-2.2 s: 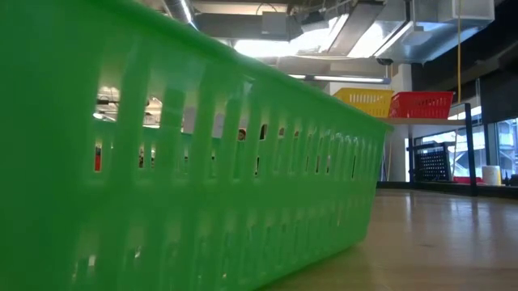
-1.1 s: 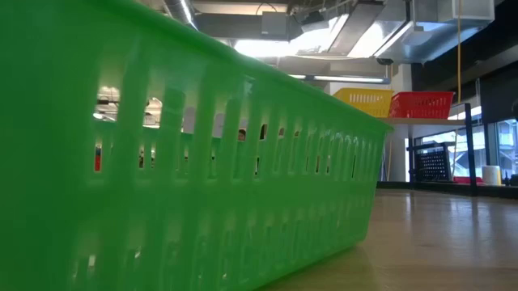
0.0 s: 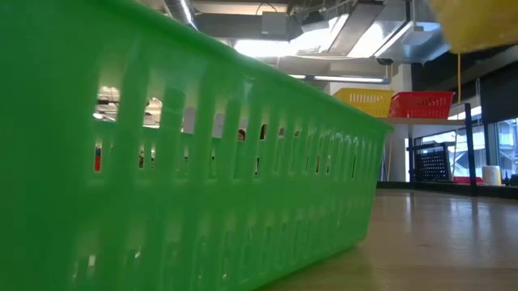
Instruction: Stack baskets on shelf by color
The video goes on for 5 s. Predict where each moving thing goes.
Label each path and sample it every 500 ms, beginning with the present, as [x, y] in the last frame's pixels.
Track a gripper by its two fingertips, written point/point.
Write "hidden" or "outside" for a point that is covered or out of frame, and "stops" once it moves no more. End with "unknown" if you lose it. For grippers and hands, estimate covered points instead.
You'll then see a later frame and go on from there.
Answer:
yellow plastic basket: [482, 21] [366, 12] [358, 13] [356, 45] [354, 73] [353, 87] [355, 97] [356, 100] stops
robot's right gripper: outside [380, 15]/[380, 15] [370, 25]/[370, 25] [372, 57]/[372, 57] [366, 80]/[366, 80] [360, 88]/[363, 89] [362, 77]/[367, 78] [342, 73]/[345, 74] [337, 87]/[337, 87] [332, 46]/[332, 46] outside

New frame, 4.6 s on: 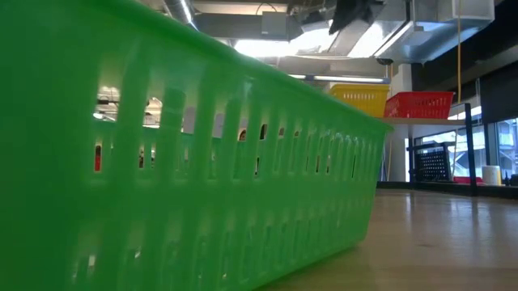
red plastic basket: [112, 168] [112, 168] [112, 168] [112, 168] [112, 168] [112, 168] [112, 168] [116, 160] [137, 128] [173, 121] [204, 138]
robot's left gripper: outside outside [160, 40]/[166, 38] [140, 94]/[145, 94] [126, 136]/[128, 137] [127, 149]/[129, 150] [121, 163]/[123, 164] [124, 161]/[124, 161] [163, 109]/[163, 109] [194, 74]/[194, 74] [208, 114]/[208, 114]
robot's right gripper: [331, 32]/[331, 32] outside outside outside outside outside outside outside outside outside outside

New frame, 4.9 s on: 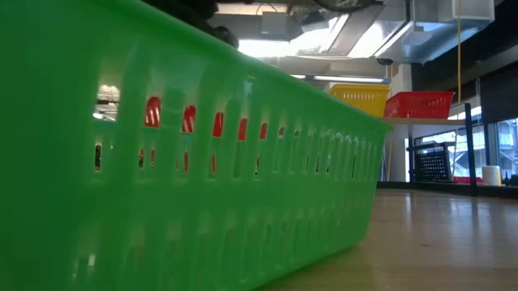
red plastic basket: [204, 135] [203, 148] [201, 160] [201, 168] [201, 168] [201, 168] [201, 168] [201, 168] [201, 168] [206, 164] [234, 141]
robot's left gripper: [206, 99]/[206, 99] [216, 140]/[215, 140] [215, 133]/[210, 132] [221, 0]/outside outside outside outside outside outside outside outside
robot's right gripper: outside outside outside outside outside [292, 73]/[277, 72] [263, 130]/[250, 127] [277, 134]/[261, 132] [272, 141]/[257, 139] [265, 168]/[258, 167] [278, 146]/[278, 146]

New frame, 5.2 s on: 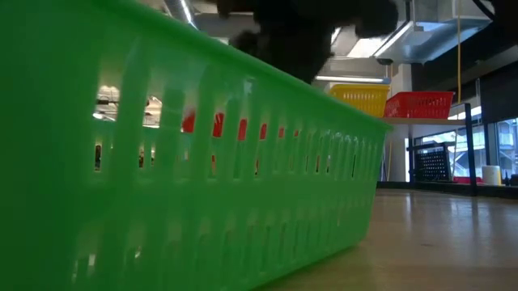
red plastic basket: [245, 132] [285, 76] [325, 20] [347, 2] [394, 16] [421, 49] [426, 64] [424, 69] [420, 78] [419, 85] [419, 86]
robot's right gripper: [285, 115]/[285, 115] [306, 36]/[306, 36] outside outside outside [403, 36]/[403, 36] [404, 53]/[404, 53] [401, 58]/[402, 58] [397, 59]/[404, 59] [380, 53]/[381, 53] [385, 71]/[385, 71]

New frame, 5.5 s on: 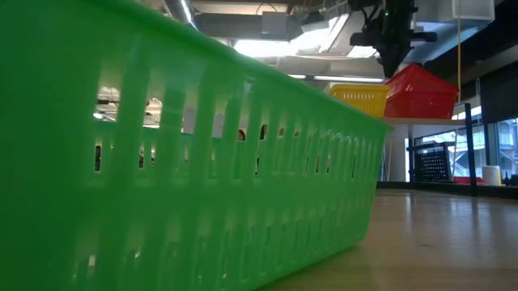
red plastic basket: [420, 86] [420, 86] [422, 98] [419, 103] stops
green plastic basket: [178, 158] [178, 158] [178, 158] [178, 158] [178, 158] [178, 158] [178, 158] [178, 158] [178, 158] [178, 157] [185, 143]
robot's left gripper: outside outside outside outside [194, 22]/[196, 19] [185, 20]/[187, 17] [182, 6]/[182, 2] [180, 1]/outside stops
robot's right gripper: [388, 78]/[388, 78] [386, 75]/[386, 75] [386, 77]/[386, 77] [379, 46]/[379, 46] [356, 1]/[356, 1] outside [390, 19]/[389, 23] [354, 83]/[354, 85] [316, 75]/[322, 88] [297, 115]/[307, 128] [286, 171]/[296, 181]

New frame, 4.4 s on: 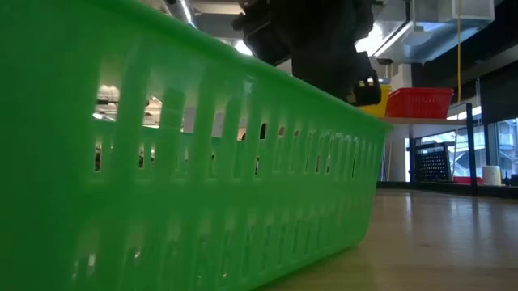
green plastic basket: [178, 158] [176, 156] [220, 89] [279, 27] [286, 26] [295, 42] [304, 65] [303, 73] [299, 98] stops
robot's left gripper: [180, 1]/outside [180, 1]/outside [179, 1]/outside outside outside outside [191, 7]/[193, 3] [192, 13]/[193, 10] [191, 13]/[193, 10] [180, 22]/[182, 19] [141, 13]/[144, 10]
robot's right gripper: [304, 105]/[313, 119] [284, 158]/[294, 169] [301, 147]/[301, 148] [306, 42]/[306, 42] [292, 32]/[292, 32] [308, 43]/[308, 43] [308, 62]/[308, 62] [304, 73]/[304, 73] [303, 73]/[303, 73] [297, 62]/[297, 62] [296, 19]/[296, 19]

